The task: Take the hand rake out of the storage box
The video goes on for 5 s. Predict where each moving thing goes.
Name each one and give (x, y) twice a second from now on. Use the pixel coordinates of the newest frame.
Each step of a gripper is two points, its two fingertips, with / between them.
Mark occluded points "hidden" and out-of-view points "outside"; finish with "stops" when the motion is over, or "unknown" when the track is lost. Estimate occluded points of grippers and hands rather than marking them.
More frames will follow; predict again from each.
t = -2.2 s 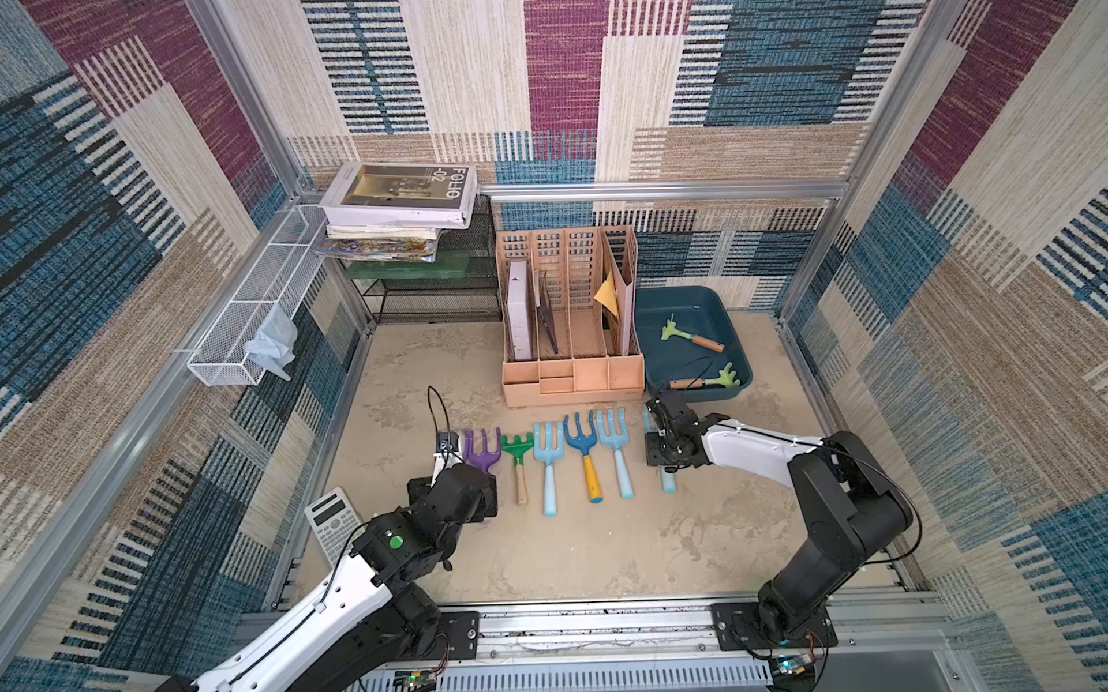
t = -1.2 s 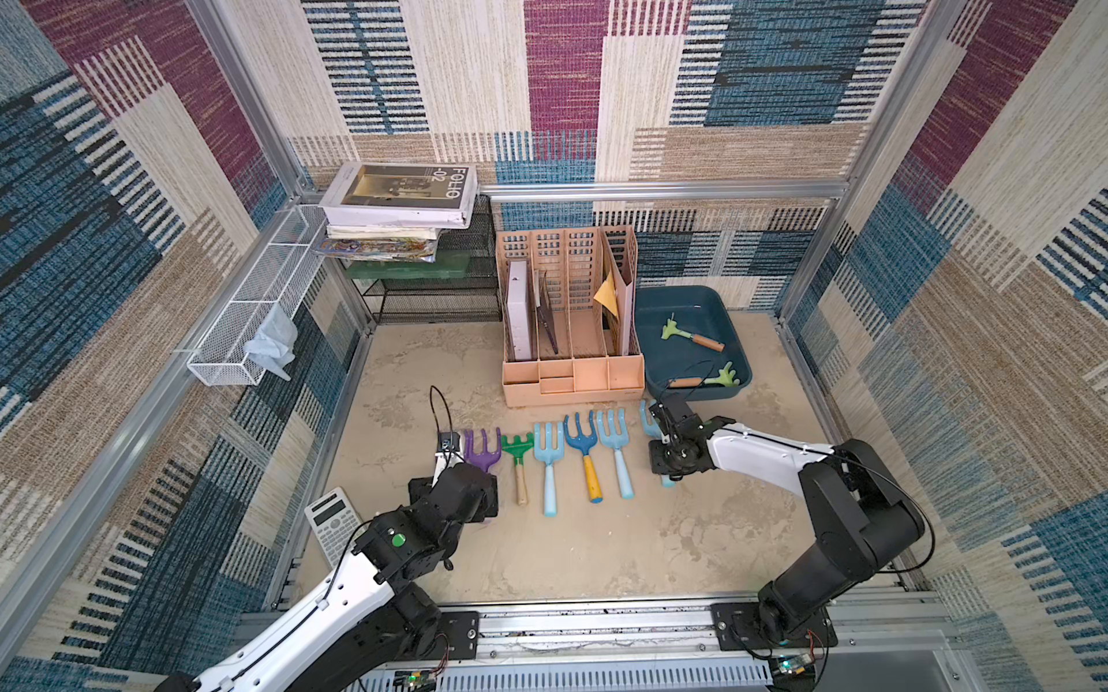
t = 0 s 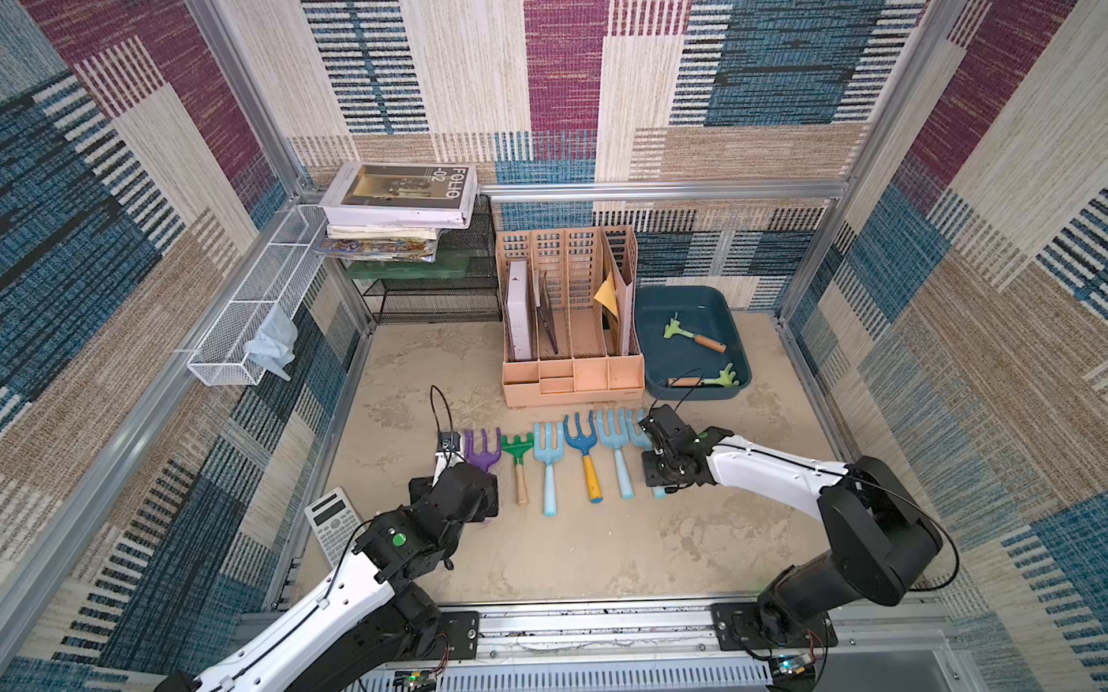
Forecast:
lime hand rake with wooden handle: (694, 336) (694, 336) (697, 334) (696, 335) (697, 328) (696, 365) (687, 441) stops
right gripper: (648, 469)/(665, 465) (677, 386)/(685, 371) (701, 342)/(708, 327) (698, 342)/(710, 334) (695, 340)/(710, 336) (694, 383)/(710, 380) (685, 462)/(702, 460) (681, 461)/(698, 459) (683, 459)/(701, 457) (683, 449)/(700, 444) (703, 391)/(703, 374)

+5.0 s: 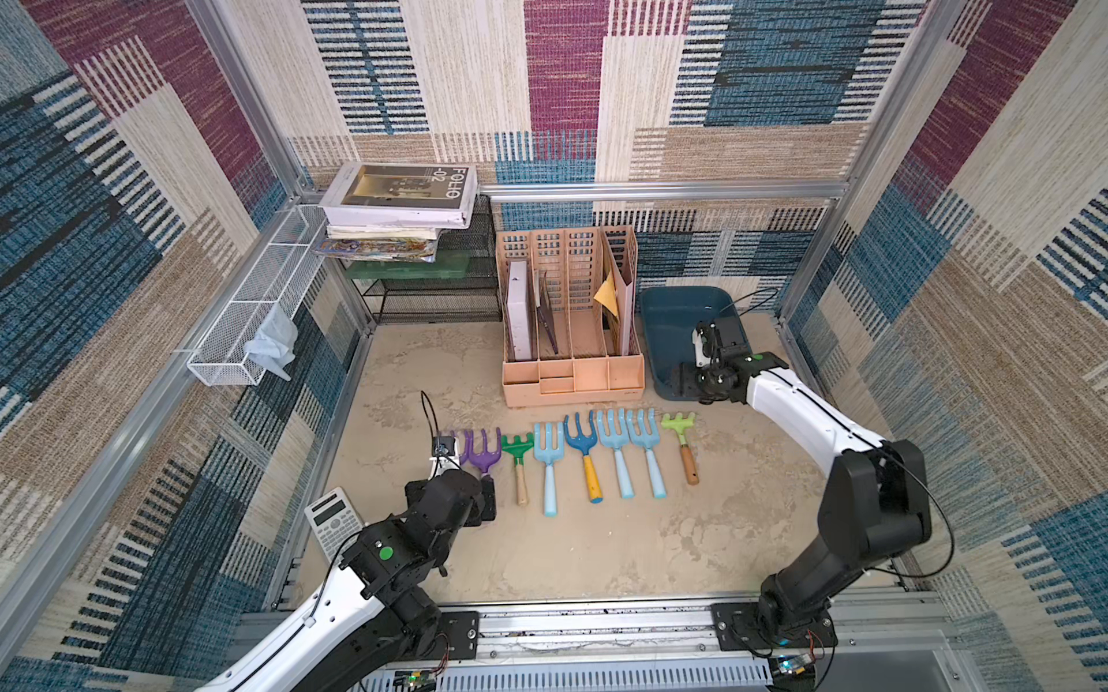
lime hand rake with wooden handle: (713, 381) (709, 372) (705, 363) (702, 357) (700, 353) (700, 351) (701, 351) (694, 349) (688, 347) (690, 349) (698, 382)
right gripper: (703, 391)/(703, 374) (694, 381)/(694, 364) (684, 371)/(686, 354) (684, 364)/(681, 345) (696, 362)/(682, 337) (700, 361)/(684, 338) (697, 360)/(686, 344) (689, 356)/(692, 348) (683, 352)/(698, 350) (684, 353)/(699, 351) (691, 388)/(708, 386)

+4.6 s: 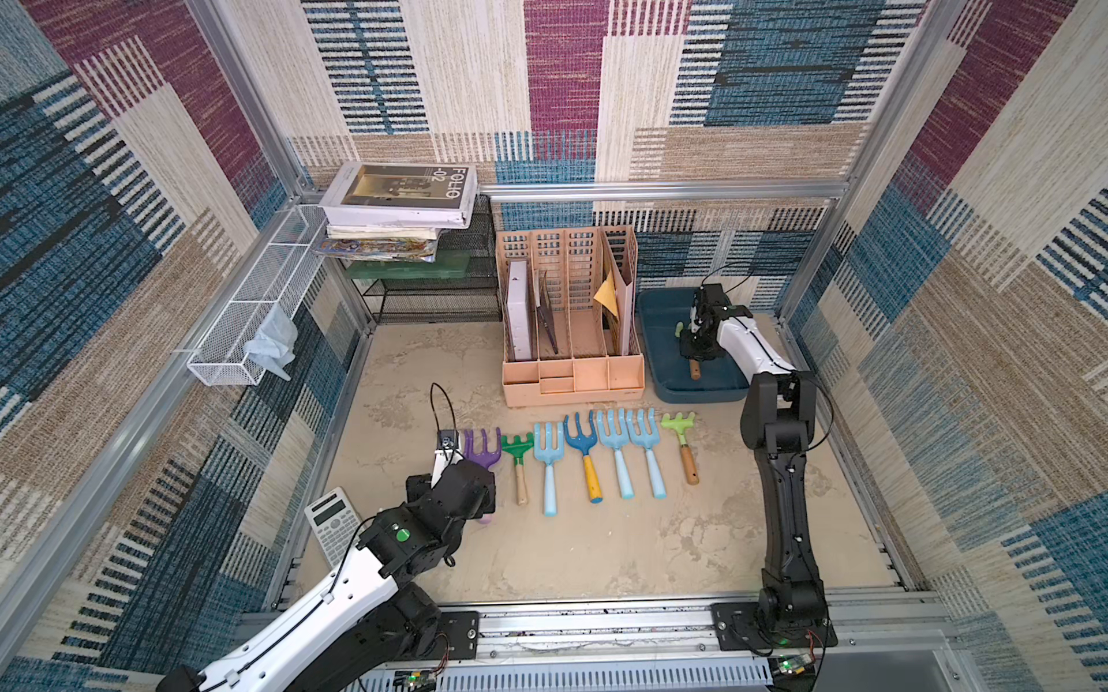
lime hand rake with wooden handle: (691, 349) (699, 390) (708, 431) (716, 451) stops
left gripper: (414, 490)/(488, 490) (412, 490)/(487, 490) (411, 491)/(487, 491) (409, 492)/(485, 492) (409, 493)/(485, 493) (409, 493)/(485, 493) (408, 493)/(485, 493) (401, 489)/(477, 487) (391, 483)/(463, 478) (413, 463)/(461, 454) (456, 437)/(468, 424)
right gripper: (684, 353)/(699, 351) (693, 396)/(710, 394) (701, 439)/(720, 438) (707, 455)/(727, 453) (711, 450)/(729, 448) (709, 443)/(728, 441) (708, 441)/(728, 439) (706, 442)/(728, 439) (702, 442)/(728, 438) (706, 444)/(724, 433) (716, 444)/(720, 422)

